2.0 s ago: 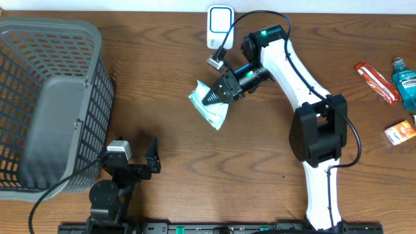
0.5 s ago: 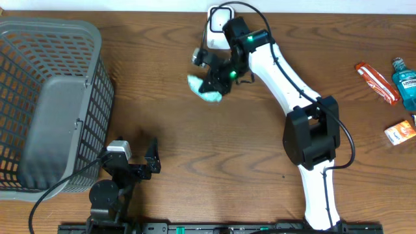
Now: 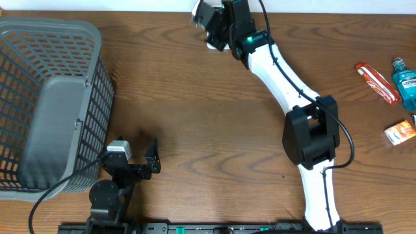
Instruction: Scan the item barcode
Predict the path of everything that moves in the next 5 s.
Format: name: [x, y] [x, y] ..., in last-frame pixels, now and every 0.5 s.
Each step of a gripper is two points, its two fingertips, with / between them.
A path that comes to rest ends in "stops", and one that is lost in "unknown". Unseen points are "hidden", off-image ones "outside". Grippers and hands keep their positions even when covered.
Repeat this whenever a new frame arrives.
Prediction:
light teal wipes packet: hidden hidden hidden hidden [369, 100] [387, 118] stops
robot's right gripper: [207, 19]/[207, 19] [211, 12]/[211, 12] [219, 12]/[219, 12] [323, 34]/[323, 34] [376, 99]/[380, 100] [368, 59]/[400, 76] [412, 35]/outside outside [394, 135]/outside [351, 123]/[402, 124] [334, 124]/[374, 130]

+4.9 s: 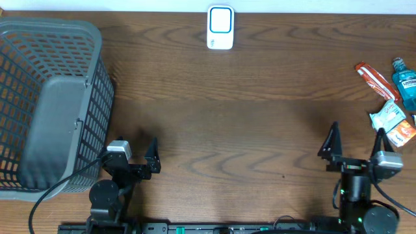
robot's left gripper: [122, 138]/[154, 139] [122, 138]/[154, 139] [122, 138]/[154, 139] [122, 138]/[154, 139] [116, 135]/[149, 135] [107, 135]/[140, 132] stops
robot's right gripper: [337, 123]/[379, 129] [323, 125]/[359, 132] [317, 130]/[351, 137] stops

